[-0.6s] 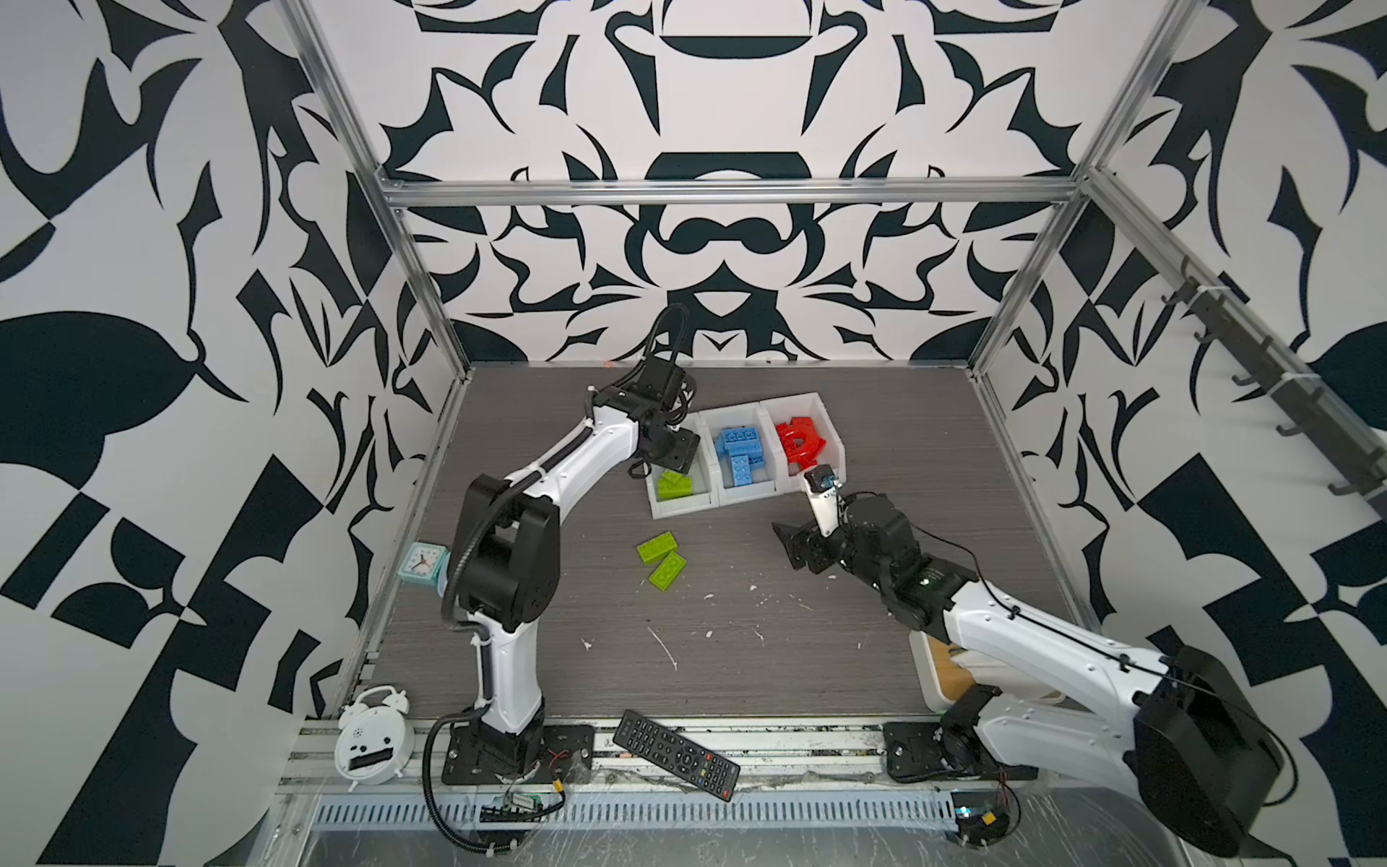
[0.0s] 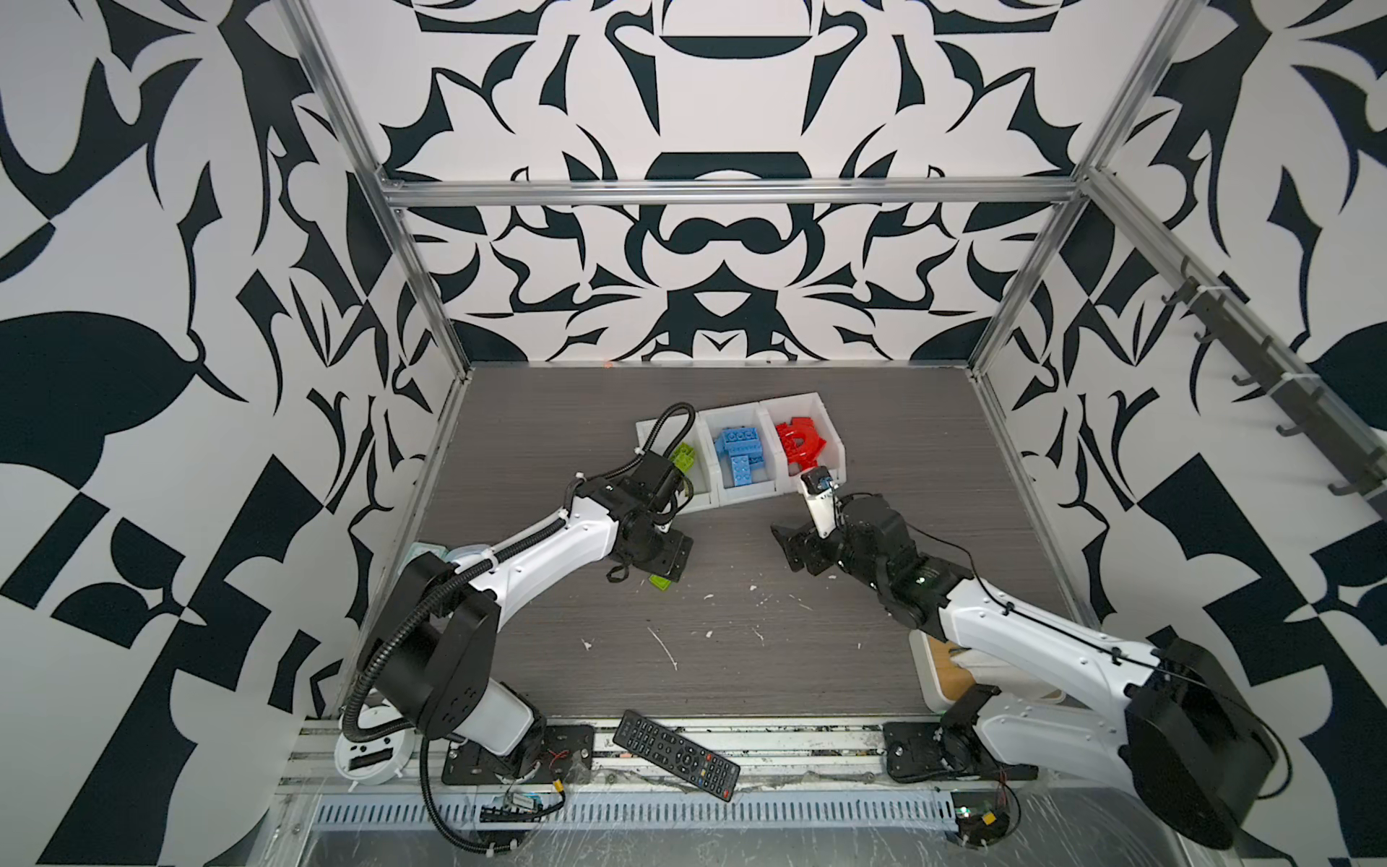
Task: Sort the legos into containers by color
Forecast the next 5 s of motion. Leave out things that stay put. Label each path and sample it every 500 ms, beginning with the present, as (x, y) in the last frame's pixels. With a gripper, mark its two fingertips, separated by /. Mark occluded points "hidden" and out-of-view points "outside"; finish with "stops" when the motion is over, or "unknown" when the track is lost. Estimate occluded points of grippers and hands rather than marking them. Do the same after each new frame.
green lego brick: (668, 570) hidden hidden (668, 570) (668, 570) hidden hidden hidden hidden (678, 460) (678, 460)
robot's left gripper: (643, 553)/(682, 567) (650, 565)/(689, 582) (650, 572)/(687, 588) (658, 569)/(687, 582) (663, 573)/(680, 581) (668, 553)/(685, 560) (672, 482)/(689, 489) (667, 461)/(683, 468) (651, 451)/(688, 466) (651, 509)/(692, 530) (646, 536)/(684, 557)

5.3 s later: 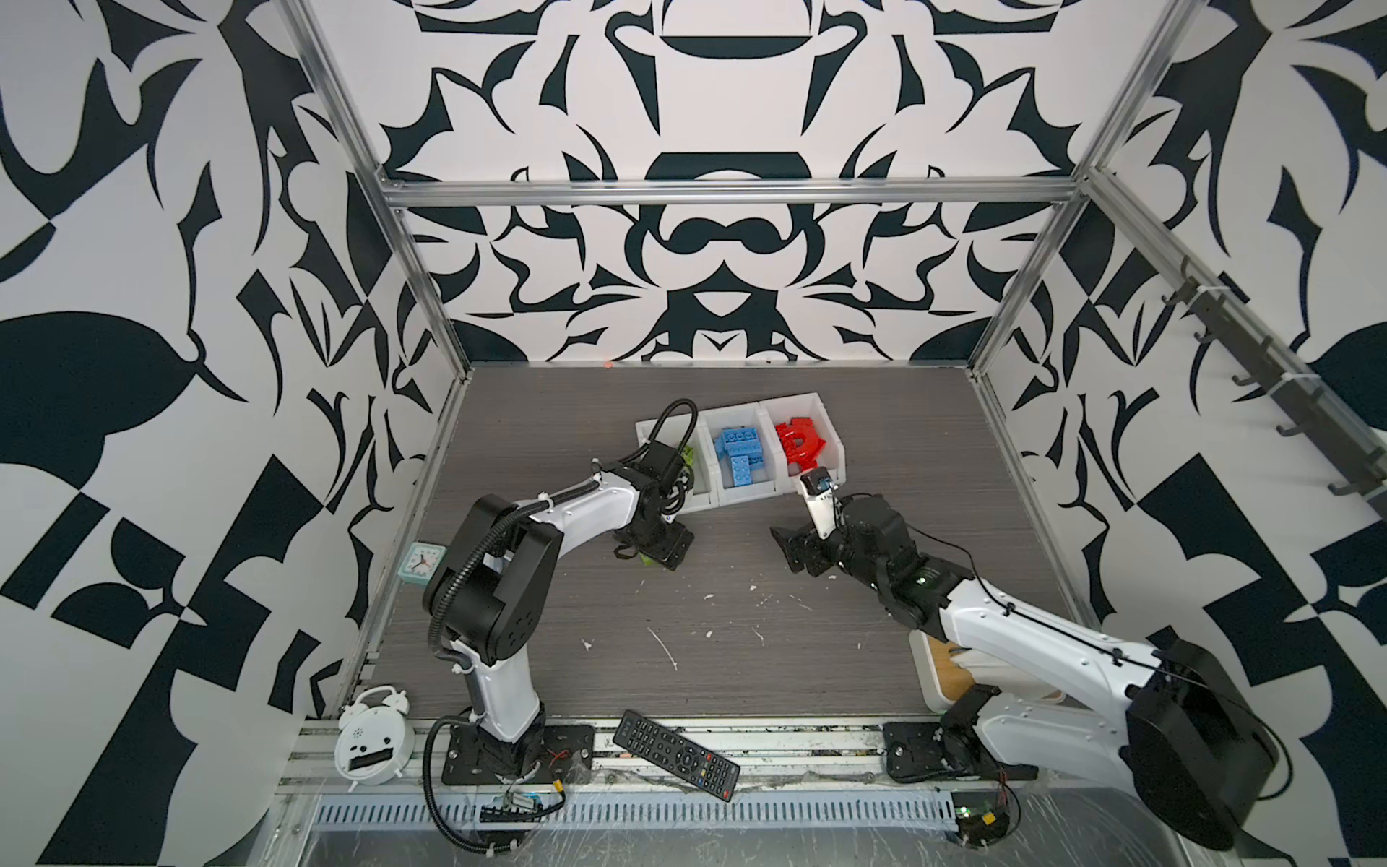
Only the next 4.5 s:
green lego brick: (657, 546) (655, 548) (657, 551) hidden (678, 473) (688, 474) stops
robot's left gripper: (646, 541)/(681, 561) (650, 538)/(673, 552) (658, 540)/(674, 549) (671, 494)/(687, 502) (681, 450)/(697, 457) (671, 440)/(700, 451) (587, 446)/(643, 457) (514, 515)/(574, 512) (526, 504)/(582, 504) (525, 486)/(579, 485)
robot's right gripper: (772, 530)/(812, 506) (771, 532)/(812, 508) (771, 532)/(812, 508) (772, 527)/(812, 502) (773, 525)/(813, 500) (776, 520)/(819, 494) (838, 489)/(894, 480) (877, 494)/(937, 497) (869, 513)/(925, 511) (879, 500)/(935, 502)

